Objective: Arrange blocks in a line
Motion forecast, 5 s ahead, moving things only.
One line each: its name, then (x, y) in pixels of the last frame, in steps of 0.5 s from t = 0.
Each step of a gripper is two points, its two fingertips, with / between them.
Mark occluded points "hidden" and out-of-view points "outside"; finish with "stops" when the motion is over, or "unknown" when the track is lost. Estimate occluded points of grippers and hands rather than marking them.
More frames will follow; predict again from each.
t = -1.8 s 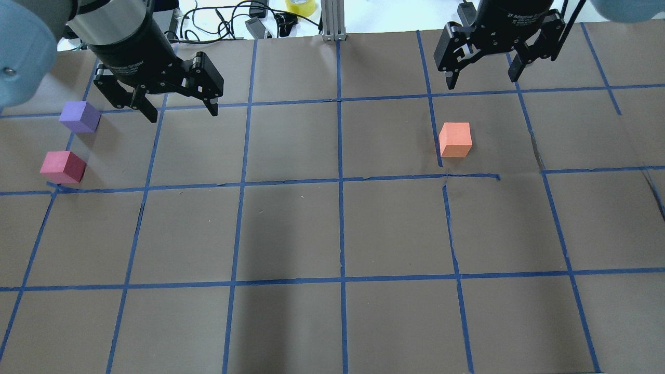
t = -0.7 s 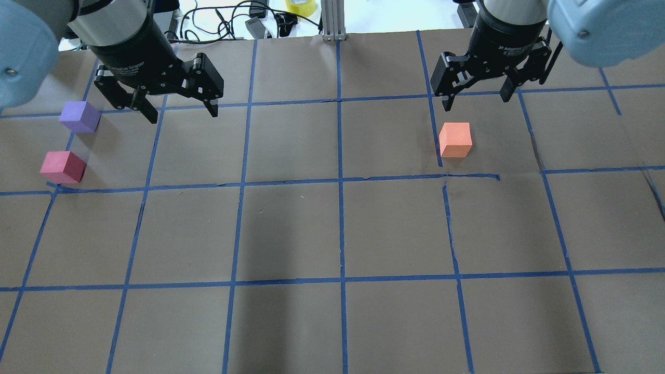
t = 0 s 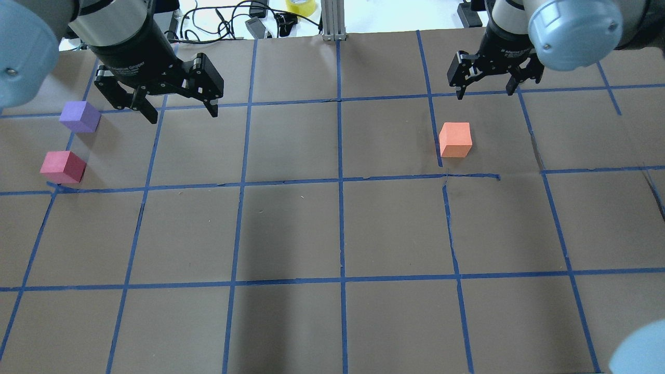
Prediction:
orange block: (455, 139) (455, 139) (447, 136) (438, 132) (398, 130) (330, 136) (319, 151) (322, 155) stops
robot's left gripper: (159, 120)/(214, 113) (159, 120)/(214, 113) (159, 120)/(214, 113) (159, 120)/(214, 113) (159, 120)/(214, 113) (159, 120)/(214, 114) (160, 121)/(215, 114) (163, 121)/(217, 115) (163, 118)/(217, 112) (157, 114)/(212, 108) (169, 106)/(220, 102)
robot's right gripper: (462, 95)/(508, 91) (448, 108)/(487, 108) (443, 132)/(478, 132) (444, 136)/(465, 136) (391, 121)/(413, 121) (318, 132)/(338, 134) (311, 150)/(331, 151) (316, 153)/(336, 152) (317, 155)/(337, 154) (310, 152)/(344, 149) (334, 119)/(372, 118)

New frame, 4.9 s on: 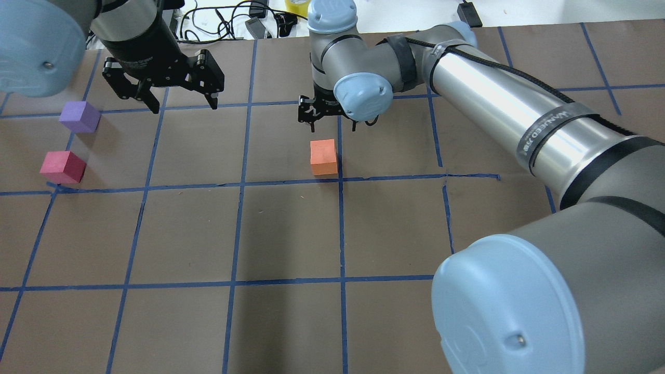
orange block: (323, 157) (323, 157) (323, 157) (323, 157) (323, 157) (323, 157) (320, 154) (284, 135) (220, 113) (144, 111) (100, 111)
robot's left gripper: (161, 110)/(213, 105) (206, 102)/(250, 99) (275, 108)/(315, 103) (299, 136)/(336, 134) (304, 149)/(339, 147) (306, 154)/(339, 153) (310, 157)/(330, 157) (277, 132)/(297, 132) (202, 109)/(223, 109) (133, 108)/(154, 108) (88, 108)/(109, 107)
robot's right gripper: (318, 128)/(355, 127) (400, 94)/(445, 95) (450, 81)/(508, 81) (454, 95)/(511, 95) (455, 92)/(512, 91) (455, 93)/(513, 92) (457, 96)/(515, 95) (457, 102)/(514, 101) stops

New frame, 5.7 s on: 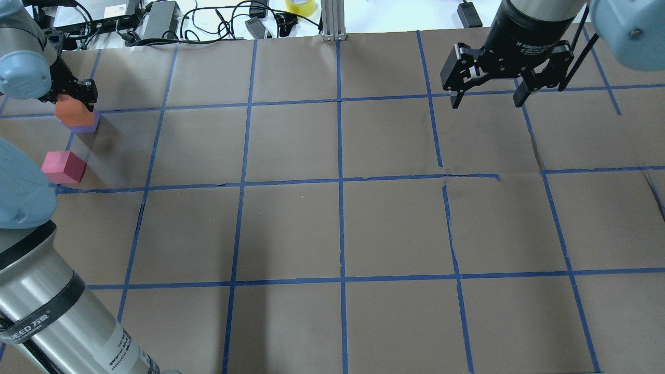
orange block: (74, 110) (59, 120) (57, 122) (53, 122) (53, 123) (59, 128) (64, 133) (70, 139) (73, 141) stops
robot's left gripper: (65, 110)/(86, 110) (52, 120)/(73, 119) (54, 122)/(74, 122) (50, 120)/(70, 120) (52, 122)/(72, 124) (58, 128)/(77, 130) (62, 131)/(80, 133) (72, 139)/(89, 140) (71, 140)/(88, 141) (71, 142)/(88, 142) (65, 138)/(95, 139)

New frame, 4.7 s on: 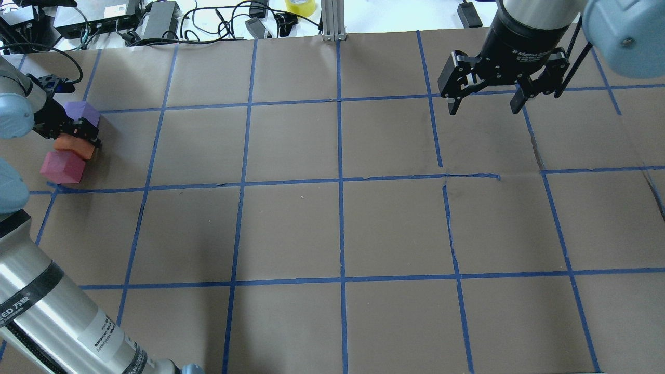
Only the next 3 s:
robot's left gripper: (74, 143)/(96, 143) (53, 130)/(85, 131) (5, 106)/(44, 109) outside/(24, 88) (44, 83)/(100, 72) (115, 108)/(172, 93) (121, 123)/(181, 109)

